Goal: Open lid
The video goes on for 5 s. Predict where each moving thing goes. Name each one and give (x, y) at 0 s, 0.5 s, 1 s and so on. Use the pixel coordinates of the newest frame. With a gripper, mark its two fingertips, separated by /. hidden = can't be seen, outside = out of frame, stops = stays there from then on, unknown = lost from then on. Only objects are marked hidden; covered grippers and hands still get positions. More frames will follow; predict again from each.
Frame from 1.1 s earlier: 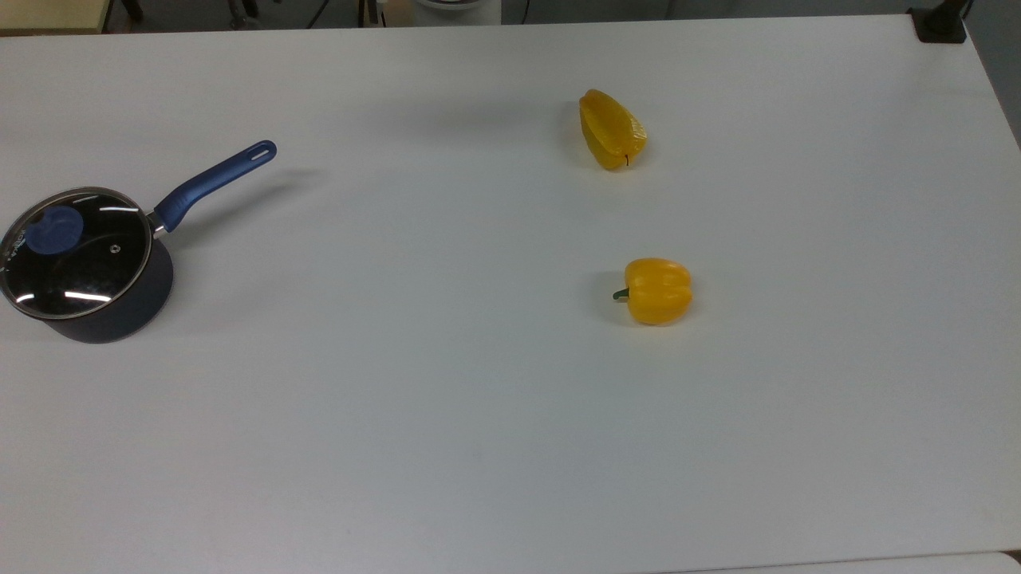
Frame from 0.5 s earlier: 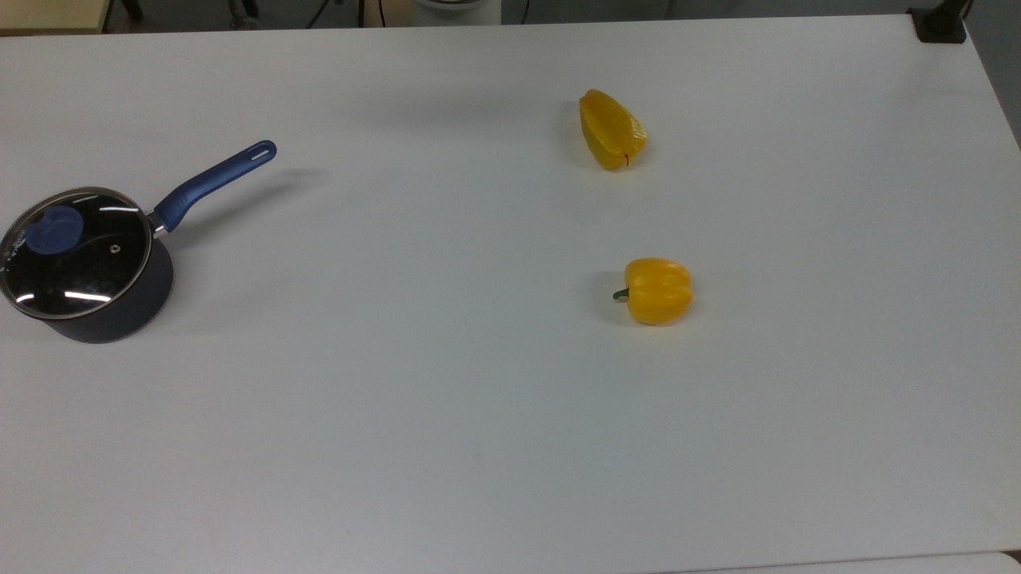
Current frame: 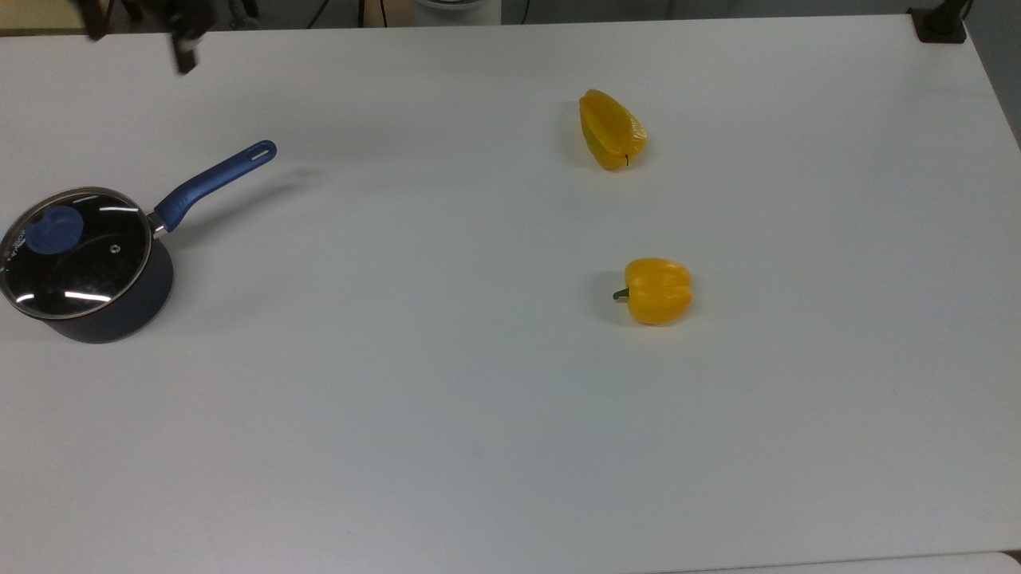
glass lid with blue knob: (75, 254) (75, 254) (75, 254) (75, 254) (75, 254) (75, 254) (73, 253) (61, 244) (143, 257) (314, 295) (436, 298)
gripper: (104, 38)/(186, 67) outside/(55, 186) outside/(47, 235) (13, 214)/(74, 250) (19, 220)/(82, 255) (26, 221)/(80, 258) (30, 229)/(70, 257) (21, 221)/(57, 247) (46, 218)/(87, 243) (284, 270)/(332, 288) (417, 279)/(463, 292)

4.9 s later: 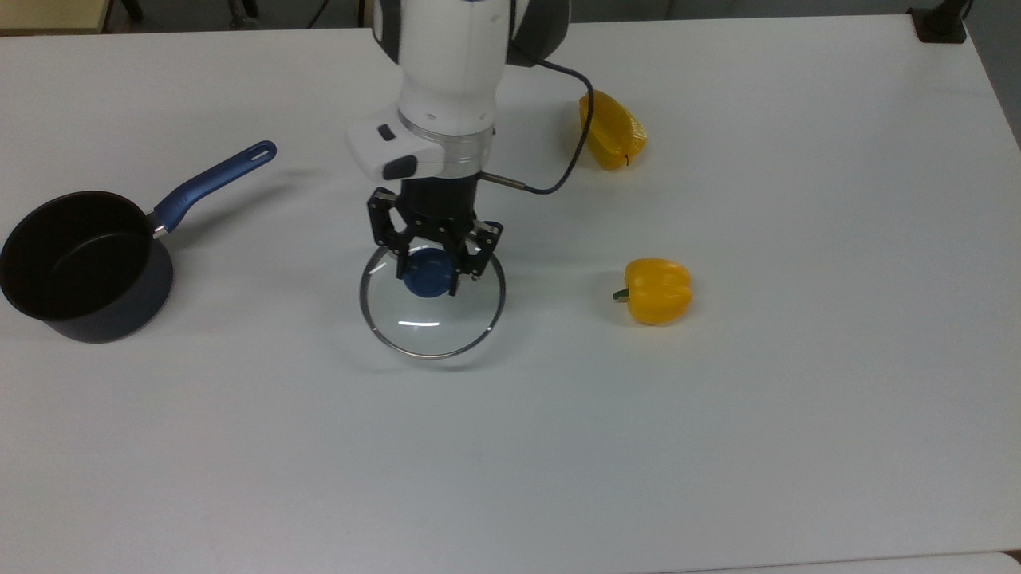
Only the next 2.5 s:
glass lid with blue knob: (432, 295) (446, 307) stops
gripper: (402, 277)/(449, 291) (423, 294)/(467, 308) (423, 297)/(469, 312) (407, 278)/(474, 304) (379, 158)/(455, 189) (355, 40)/(439, 49)

